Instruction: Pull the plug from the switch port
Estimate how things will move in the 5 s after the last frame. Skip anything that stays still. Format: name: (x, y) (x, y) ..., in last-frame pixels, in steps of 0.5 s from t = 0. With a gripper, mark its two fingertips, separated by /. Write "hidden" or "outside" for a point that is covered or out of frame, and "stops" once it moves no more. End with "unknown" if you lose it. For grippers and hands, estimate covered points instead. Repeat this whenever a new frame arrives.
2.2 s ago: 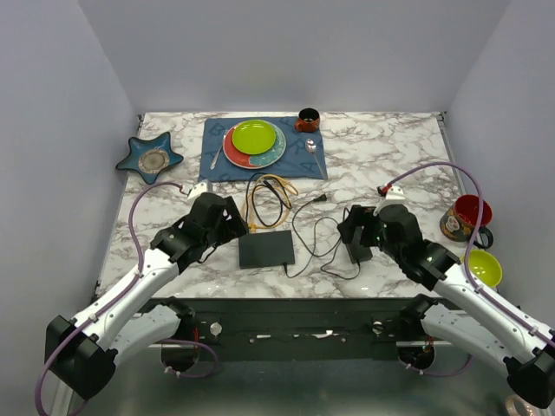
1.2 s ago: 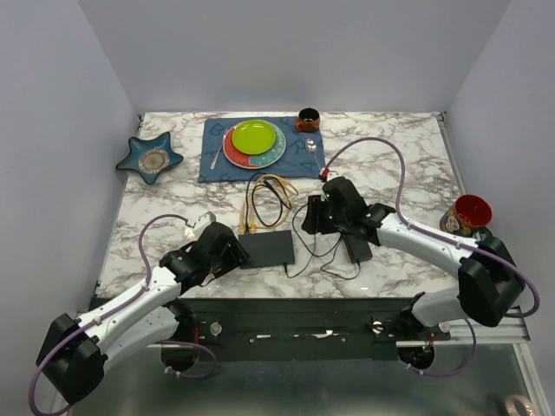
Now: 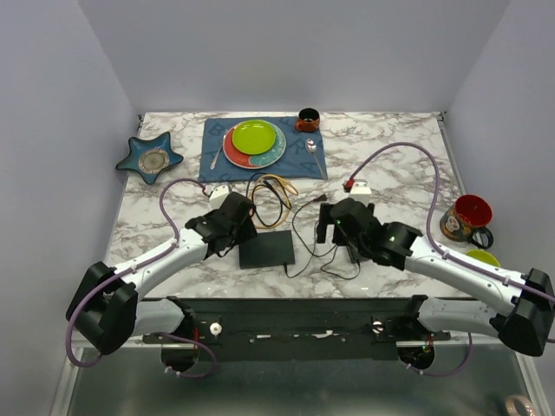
black power adapter with cord: (357, 245) (357, 243) (357, 241) (338, 231) (295, 220) (252, 210) (244, 209) (301, 206) (359, 207) (362, 210) (367, 211)
robot's left gripper: (233, 238)/(252, 230) (231, 239)/(251, 231) (226, 238)/(246, 229) (223, 239)/(244, 230) (222, 235)/(245, 224) (198, 237)/(222, 221) (191, 237)/(213, 222) (224, 224)/(245, 216) (257, 219)/(276, 217) (301, 231)/(320, 239) (302, 236)/(323, 242)
robot's right gripper: (319, 228)/(349, 228) (349, 248)/(379, 253) (352, 249)/(370, 253) (352, 235)/(370, 239) (322, 223)/(338, 219) (257, 226)/(273, 216) (242, 224)/(259, 215) (298, 211)/(318, 207) (352, 217)/(374, 220) (353, 219)/(375, 223) (358, 219)/(380, 224)

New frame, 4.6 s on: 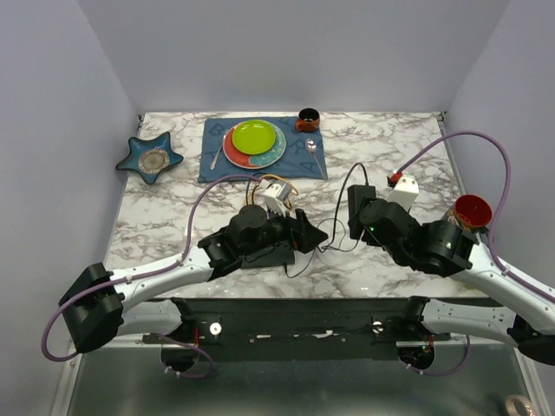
black power adapter with cord: (362, 211) (369, 211) (370, 216) (372, 216) (371, 216) (359, 212) (289, 196) (233, 204) (200, 219) (198, 234) (197, 234)
robot's left gripper: (307, 227)/(327, 234) (305, 236)/(325, 241) (318, 217)/(337, 224) (332, 226)/(347, 231) (320, 218)/(320, 218) (283, 190)/(283, 190) (203, 186)/(203, 186) (157, 203)/(157, 203) (146, 195)/(146, 195) (130, 214)/(142, 190) (196, 214)/(208, 199)
robot's right gripper: (353, 220)/(375, 224) (360, 220)/(381, 224) (362, 225)/(383, 229) (360, 226)/(381, 230) (367, 224)/(389, 228) (354, 220)/(375, 222) (288, 208)/(308, 203) (211, 206)/(228, 199) (200, 223)/(216, 216) (218, 214)/(242, 203) (293, 216)/(293, 216)

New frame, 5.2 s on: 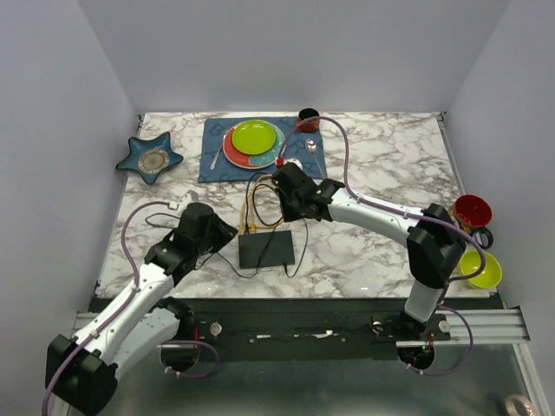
black network switch: (266, 249) (266, 249) (266, 249) (266, 249) (270, 251) (281, 237) (288, 228) (290, 228) (290, 228) (299, 227) (302, 224)
yellow ethernet cable: (267, 198) (267, 198) (267, 198) (267, 198) (283, 198) (310, 195) (327, 192) (328, 193) (329, 194) (346, 243) (348, 264)
black ethernet cable: (267, 201) (267, 201) (267, 201) (267, 201) (282, 202) (309, 200) (324, 198) (325, 199) (326, 199) (346, 243) (349, 260)
robot's left gripper: (231, 232)/(235, 229) (242, 249)/(242, 249) (253, 261)/(253, 261) (248, 270)/(248, 270) (251, 269)/(251, 269) (267, 249)/(267, 249) (255, 209)/(255, 209) (261, 241)/(261, 241) (271, 234)/(271, 234) (285, 222)/(285, 222) (285, 189)/(285, 189)
robot's right gripper: (287, 214)/(287, 214) (286, 217)/(286, 217) (289, 227)/(289, 227) (290, 228)/(290, 228) (295, 235)/(295, 235) (302, 262)/(302, 262) (304, 235)/(304, 235) (312, 216)/(312, 216) (318, 230)/(318, 230) (316, 245)/(316, 245) (303, 220)/(303, 220)

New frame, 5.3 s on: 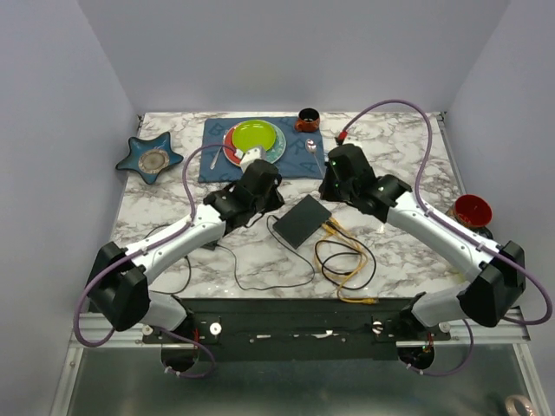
black network switch: (302, 221) (303, 221) (300, 216) (295, 209) stops
yellow ethernet cable: (343, 264) (343, 264) (333, 265) (308, 266) (294, 267) stops
black ethernet cable: (345, 259) (345, 259) (332, 260) (307, 258) (293, 257) (293, 257) (293, 257) (293, 257) (293, 257) (292, 258) (282, 259)
robot's left gripper: (281, 198)/(281, 198) (295, 254)/(295, 254) (304, 250)/(304, 250) (279, 226)/(279, 226) (260, 212)/(272, 208) (262, 227)/(288, 225) (278, 213)/(294, 210) (264, 234)/(283, 234) (261, 248)/(279, 249) (270, 248)/(270, 248) (258, 243)/(258, 243)
robot's right gripper: (322, 189)/(322, 189) (347, 219)/(347, 219) (346, 230)/(346, 230) (323, 241)/(323, 241) (327, 221)/(330, 222) (329, 223)/(333, 223) (313, 219)/(327, 221) (315, 225)/(328, 227) (321, 229)/(333, 231) (324, 237)/(336, 239) (326, 240)/(338, 242)

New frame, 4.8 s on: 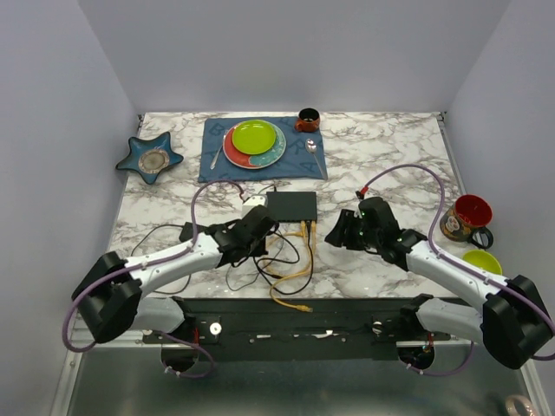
robot's left gripper: (261, 246)/(261, 246) (241, 245)/(241, 245) (194, 244)/(220, 233) (240, 222)/(261, 217) (265, 216)/(285, 213) (290, 202)/(293, 202) (291, 210)/(291, 210) stops
robot's right gripper: (326, 239)/(338, 241) (327, 240)/(338, 242) (328, 242)/(339, 245) (327, 245)/(339, 246) (318, 233)/(329, 235) (318, 228)/(330, 233) (315, 222)/(322, 227) (313, 222)/(319, 227) stops

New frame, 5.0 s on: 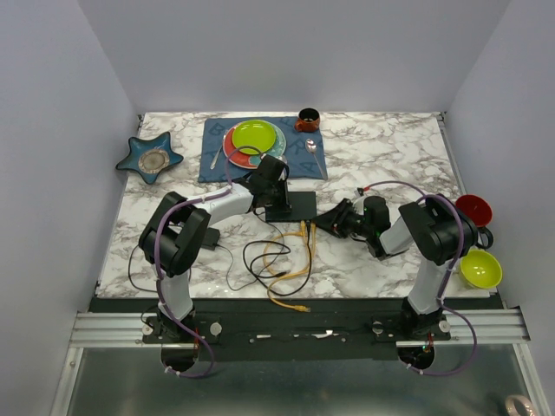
yellow ethernet cable: (290, 267) (290, 267) (290, 267) (290, 267) (290, 267) (291, 268) (295, 272) (302, 273) stops
robot's left gripper: (290, 209)/(290, 209) (291, 209)/(291, 209) (291, 209)/(291, 209) (300, 217)/(300, 217) (307, 228)/(307, 228) (307, 226)/(307, 226) (303, 219)/(303, 219) (288, 199)/(291, 198) (269, 209)/(281, 206) (270, 233)/(283, 230) (264, 235)/(276, 233)
robot's right gripper: (313, 220)/(316, 224) (313, 221)/(315, 224) (313, 223)/(314, 224) (314, 224)/(314, 224) (314, 224)/(314, 224) (314, 229)/(314, 229) (328, 234)/(328, 234) (356, 235)/(356, 235) (342, 244)/(356, 245) (338, 253)/(354, 255) (336, 245)/(348, 245)

